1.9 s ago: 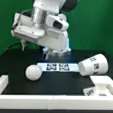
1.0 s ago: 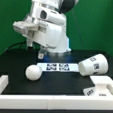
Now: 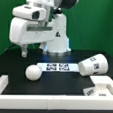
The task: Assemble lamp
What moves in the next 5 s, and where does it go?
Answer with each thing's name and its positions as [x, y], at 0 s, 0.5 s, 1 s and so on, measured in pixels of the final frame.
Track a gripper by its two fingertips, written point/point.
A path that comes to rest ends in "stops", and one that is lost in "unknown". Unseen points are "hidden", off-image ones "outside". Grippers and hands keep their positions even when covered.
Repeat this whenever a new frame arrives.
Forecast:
white lamp bulb: [34, 72] [34, 72] [34, 72] [34, 72] [34, 72] [34, 72] [35, 72] [37, 70] [40, 67] [50, 51] [56, 47]
gripper: [26, 56]/[39, 53] [24, 58]/[43, 58] [27, 60]/[48, 61] [25, 62]/[45, 63] [27, 64]/[46, 65] [23, 67]/[42, 67] [24, 70]/[42, 71] [28, 73]/[46, 73] [31, 72]/[45, 72] [43, 49]/[60, 49] [43, 50]/[61, 49]

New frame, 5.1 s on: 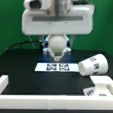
white lamp bulb: [57, 47] [73, 48] [89, 48] [105, 49] [104, 54] [103, 60] [103, 63] stops
gripper: [48, 47]/[66, 47] [63, 41]/[84, 41] [76, 42]/[96, 42] [96, 45]/outside [97, 51]/outside [97, 56]/outside [95, 60]/outside [94, 60]/outside [91, 59]/outside [92, 59]/outside [93, 59]/[112, 59]

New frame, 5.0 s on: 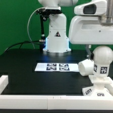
gripper: [93, 59]/[112, 59] [92, 59]/[112, 61] [96, 59]/[111, 62] [90, 60]/outside [91, 60]/outside [95, 61]/outside [92, 59]/[112, 61] [96, 59]/[109, 62] [94, 59]/outside [92, 61]/outside [94, 61]/outside

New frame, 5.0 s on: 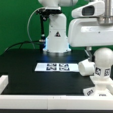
gripper: [94, 61]/outside [93, 60]/outside [99, 58]/[111, 62] [94, 60]/outside [92, 61]/outside [94, 63]/[112, 60] [95, 63]/[111, 61] [93, 62]/outside [94, 63]/[112, 63] [92, 61]/outside [92, 62]/outside

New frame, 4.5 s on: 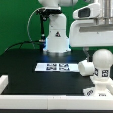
gripper: [92, 61]/outside [92, 62]/outside [94, 62]/outside [93, 61]/[112, 63] [97, 61]/[110, 63] [102, 61]/[106, 64] [97, 60]/outside [93, 61]/outside [92, 62]/outside [93, 62]/outside [95, 61]/[112, 64]

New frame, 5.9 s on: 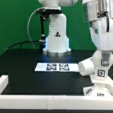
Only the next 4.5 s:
gripper: [102, 60]/[106, 65] [103, 59]/[106, 65] [106, 46]/[112, 48] [103, 44]/[111, 46] [95, 38]/[107, 39] [88, 42]/[100, 42] [78, 45]/[89, 46] [69, 54]/[80, 54] [67, 53]/[77, 54] [70, 58]/[79, 60]

